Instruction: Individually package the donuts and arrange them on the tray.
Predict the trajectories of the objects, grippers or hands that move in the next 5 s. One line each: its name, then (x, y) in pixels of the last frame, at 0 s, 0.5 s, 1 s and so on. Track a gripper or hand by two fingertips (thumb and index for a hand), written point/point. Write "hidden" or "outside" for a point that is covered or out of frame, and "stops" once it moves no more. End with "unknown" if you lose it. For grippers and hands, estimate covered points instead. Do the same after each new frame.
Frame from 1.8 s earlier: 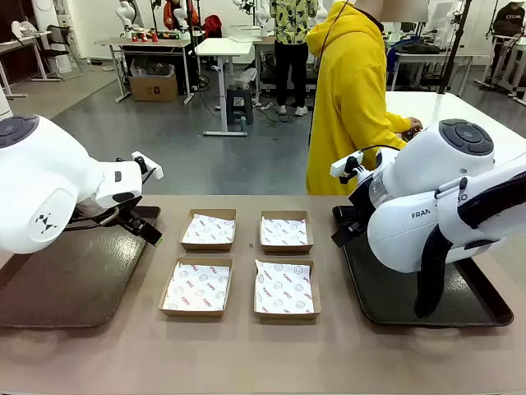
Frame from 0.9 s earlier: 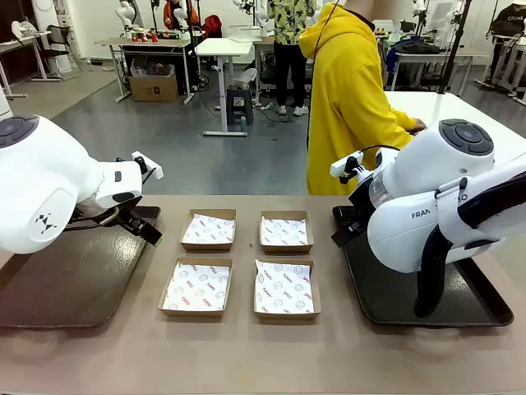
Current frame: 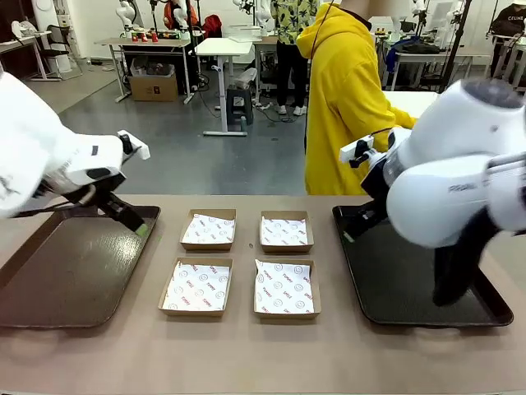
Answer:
small black serving tray: hidden hidden (406, 132) (366, 135) (311, 136) (274, 137) (265, 148) (257, 158) (244, 163) (237, 165) (240, 164)
dark purple sprinkled donut: hidden hidden (391, 119) (364, 123) (318, 124) (288, 126) (282, 136) (277, 146) (265, 150) (258, 152) (260, 151)
yellow sprinkled donut: hidden hidden (384, 128) (345, 129) (291, 126) (258, 127) (249, 136) (240, 145) (227, 149) (219, 150) (222, 150)
red glazed donut: hidden hidden hidden (365, 137) (302, 136) (260, 137) (248, 148) (236, 158) (223, 164) (216, 166) (219, 166)
brown chocolate donut: hidden hidden (423, 123) (386, 131) (330, 133) (292, 138) (284, 149) (276, 161) (264, 167) stops
hand on the left: outside outside (383, 143)/(377, 151) (335, 142)/(326, 146) (271, 136)/(264, 139) (230, 134)/(225, 137) (217, 143)/(211, 146) (204, 152)/(198, 155) (189, 157)/(182, 161) (181, 160)/(174, 164) (184, 161)/(177, 164)
hand on the right: outside outside (403, 115)/(410, 116) (387, 124)/(394, 125) (346, 130)/(352, 131) (317, 136)/(323, 139) (313, 148)/(319, 151) (309, 160)/(316, 163) (298, 165)/(305, 168) stops
robot's left gripper: (140, 232)/(115, 211) (77, 240)/(58, 216) (86, 238)/(66, 215) (71, 186)/(67, 203) (45, 185)/(48, 224) (23, 193)/(24, 233) stops
robot's right gripper: (379, 217)/(350, 237) (438, 216)/(406, 242) (429, 219)/(397, 243) (433, 209)/(412, 194) (479, 230)/(477, 194) (502, 253)/(502, 218) stops

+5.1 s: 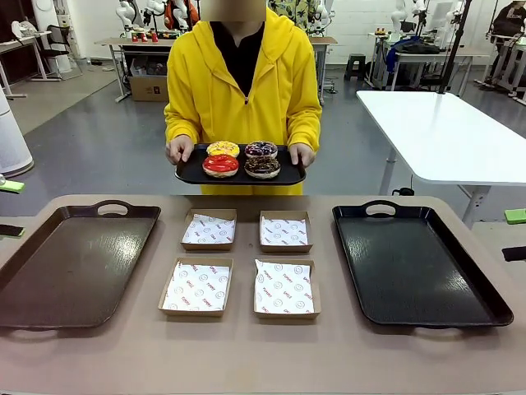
small black serving tray: (241, 164) (261, 158) (266, 156) (267, 155) (265, 153) stops
dark purple sprinkled donut: (261, 151) (279, 146) (284, 144) (284, 142) (283, 142) stops
yellow sprinkled donut: (223, 150) (242, 146) (248, 143) (249, 142) (247, 141) stops
red glazed donut: (220, 165) (241, 159) (247, 156) (248, 156) (247, 152) stops
brown chocolate donut: (262, 167) (281, 160) (286, 159) (287, 157) (285, 155) stops
hand on the left: (185, 160)/(178, 164) (205, 154)/(200, 158) (212, 151)/(206, 156) (214, 151)/(207, 156) (212, 148)/(206, 154) stops
hand on the right: (295, 163)/(302, 166) (313, 160)/(321, 163) (319, 158)/(325, 161) (320, 156)/(326, 160) (317, 153)/(324, 156) (318, 153)/(325, 156) (316, 155)/(323, 157) outside outside outside outside
robot's right gripper: (505, 254)/(505, 219) (504, 253)/(503, 218) (453, 187)/(433, 152) (389, 179)/(353, 160) (362, 197)/(325, 189) (360, 200)/(322, 194) (361, 200)/(323, 193) (349, 202)/(313, 196) (322, 203)/(289, 201) (321, 211)/(288, 209) (320, 212)/(288, 211)

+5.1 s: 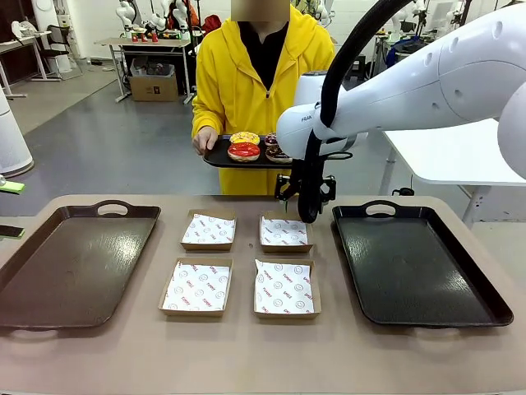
paper-lined cardboard box: (286, 231) (286, 231) (286, 231) (286, 231) (286, 231) (285, 232) (287, 225) (291, 210) (295, 197) (299, 185) (302, 178)
dark purple sprinkled donut: (279, 141) (279, 141) (278, 141) (278, 141) (278, 141) (277, 140) (276, 140) (275, 140) (275, 140) (274, 141) (271, 131)
hand on the left: (209, 148)/(203, 153) (209, 149)/(202, 154) (208, 150)/(201, 154) (208, 150)/(201, 154) (208, 149)/(201, 154) (207, 149)/(201, 154) (205, 149)/(199, 154) (213, 147)/(210, 152) (234, 146)/(240, 149) (255, 144)/(269, 146) (263, 136)/(284, 133)
robot's right gripper: (320, 212)/(288, 210) (322, 215)/(289, 214) (322, 226)/(290, 226) (311, 231)/(298, 231) (308, 234)/(305, 234) (307, 233)/(307, 233) (308, 231)/(307, 231) (321, 200)/(321, 200) (330, 177)/(329, 177) stops

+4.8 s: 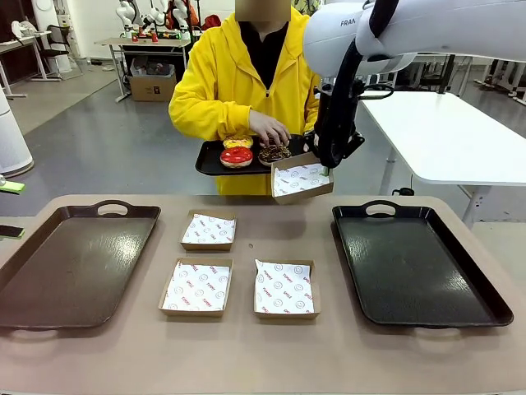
paper-lined cardboard box: (302, 178) (302, 179) (302, 180) (302, 180) (302, 179) (322, 180) (375, 183) (402, 195) (410, 211) stops
small black serving tray: (257, 155) (263, 159) (266, 162) (265, 162) (256, 159) (246, 157) (243, 156) (250, 154) (262, 152) stops
dark purple sprinkled donut: (274, 141) (268, 116) (288, 155) (300, 178) (299, 179) (319, 179) (369, 182) (395, 195) (403, 212) stops
yellow sprinkled donut: (238, 143) (242, 147) (246, 151) (245, 151) (236, 147) (227, 144) (224, 144) (232, 142) (243, 140) stops
red glazed donut: (236, 157) (242, 162) (247, 165) (247, 165) (236, 161) (226, 158) (223, 157) (230, 155) (242, 153) stops
brown chocolate donut: (275, 156) (280, 160) hidden hidden (275, 159) (265, 157) (262, 157) (270, 155) (281, 154) stops
hand on the left: (267, 143)/(287, 144) (257, 124)/(279, 117) (274, 165)/(301, 158) (258, 174)/(273, 173) (206, 152)/(200, 160) (187, 154)/(183, 160) (185, 153)/(180, 159) (193, 150)/(188, 156) (205, 147)/(200, 153) stops
hand on the right: (306, 150)/(312, 154) outside outside outside outside (296, 154)/(303, 157) (294, 153)/(302, 157) (302, 151)/(309, 156) (314, 149)/(321, 154) (313, 146)/(321, 152) (312, 144)/(321, 150)
robot's left gripper: (20, 193)/(20, 233) (20, 193)/(20, 233) (20, 193)/(20, 233) (20, 193)/(20, 233) (20, 193)/(20, 233) (24, 192)/(23, 233) (84, 171)/(59, 204) (138, 164)/(100, 182) (174, 191)/(137, 197) (188, 206)/(154, 208) (191, 208)/(157, 210)
robot's right gripper: (329, 174)/(328, 174) (329, 174)/(328, 174) (329, 174)/(328, 174) (329, 174)/(328, 174) (329, 174)/(328, 174) (331, 174)/(331, 174) (396, 168)/(395, 168) (431, 193)/(430, 193) (433, 208)/(432, 208) stops

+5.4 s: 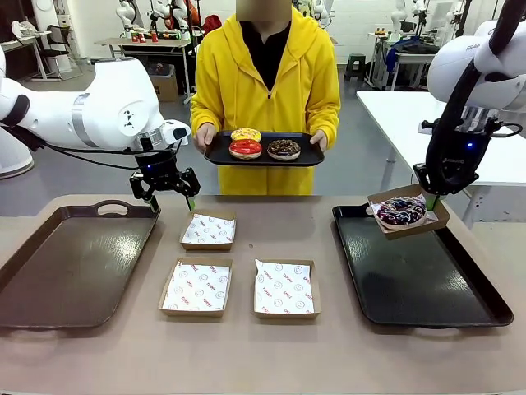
paper-lined cardboard box: (408, 211) (401, 215) (395, 214) (388, 216) (383, 218) (378, 219) (373, 222) stops
dark purple sprinkled donut: (402, 212) (395, 216) (390, 215) (382, 218) (378, 220) (373, 221) (368, 224) stops
robot's left gripper: (190, 208)/(157, 210) (189, 216)/(156, 214) (194, 218)/(162, 216) (196, 221)/(165, 220) (198, 222)/(167, 222) (199, 221)/(167, 221) (198, 223)/(169, 223) (188, 227)/(180, 227) (187, 226)/(182, 226) stops
robot's right gripper: (432, 208)/(431, 208) (425, 211)/(424, 211) (418, 210)/(417, 210) (410, 214)/(409, 213) (403, 218)/(403, 218) (402, 218)/(402, 218) (395, 221)/(394, 221) (395, 219)/(394, 219) (411, 217)/(380, 214) (407, 219)/(383, 216) (412, 217)/(378, 213)

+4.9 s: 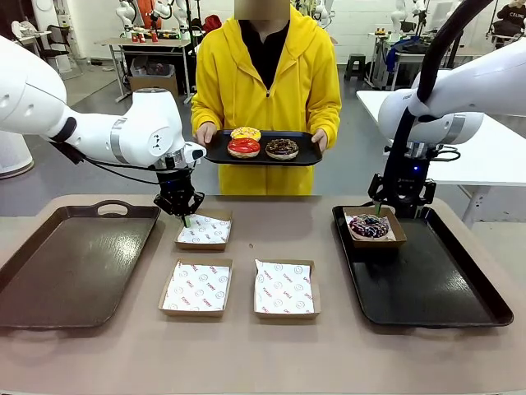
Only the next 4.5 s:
paper-lined cardboard box: (205, 230) (204, 221) (209, 198) (217, 180) stops
small black serving tray: (263, 148) (263, 148) (262, 147) (263, 146) (264, 146) (266, 148) (268, 149) (267, 149) (262, 151) (252, 153)
yellow sprinkled donut: (246, 135) (245, 135) (245, 133) (246, 132) (247, 132) (243, 141) (233, 162) (225, 175) stops
red glazed donut: (243, 147) (243, 147) (243, 145) (244, 144) (246, 146) (247, 148) (249, 149) (249, 150) (243, 151) (233, 153)
brown chocolate donut: (282, 149) (282, 149) (281, 148) (282, 147) (283, 148) (285, 149) (287, 150) (287, 150) (281, 151) (272, 153)
hand on the left: (207, 142)/(202, 147) (207, 141)/(202, 147) (207, 138)/(202, 144) (218, 133)/(223, 130) (233, 131)/(255, 121) (229, 142)/(256, 139) (214, 163)/(252, 161) (202, 169)/(246, 172) (213, 141)/(231, 143) (196, 147)/(195, 152)
hand on the right: (313, 142)/(321, 149) (312, 144)/(321, 150) (312, 147)/(321, 151) (313, 147)/(321, 151) (314, 148)/(323, 151) (315, 148)/(323, 151) (316, 148)/(324, 151) (316, 147)/(324, 151) (310, 150)/(319, 153) (302, 153)/(311, 156)
robot's left gripper: (185, 225)/(185, 225) (182, 218)/(182, 218) (186, 189)/(186, 189) (195, 168)/(195, 168) stops
robot's right gripper: (412, 217)/(379, 213) (423, 212)/(389, 203) (470, 189)/(447, 163) (511, 197)/(498, 161) (515, 220)/(505, 183) (506, 217)/(497, 181) stops

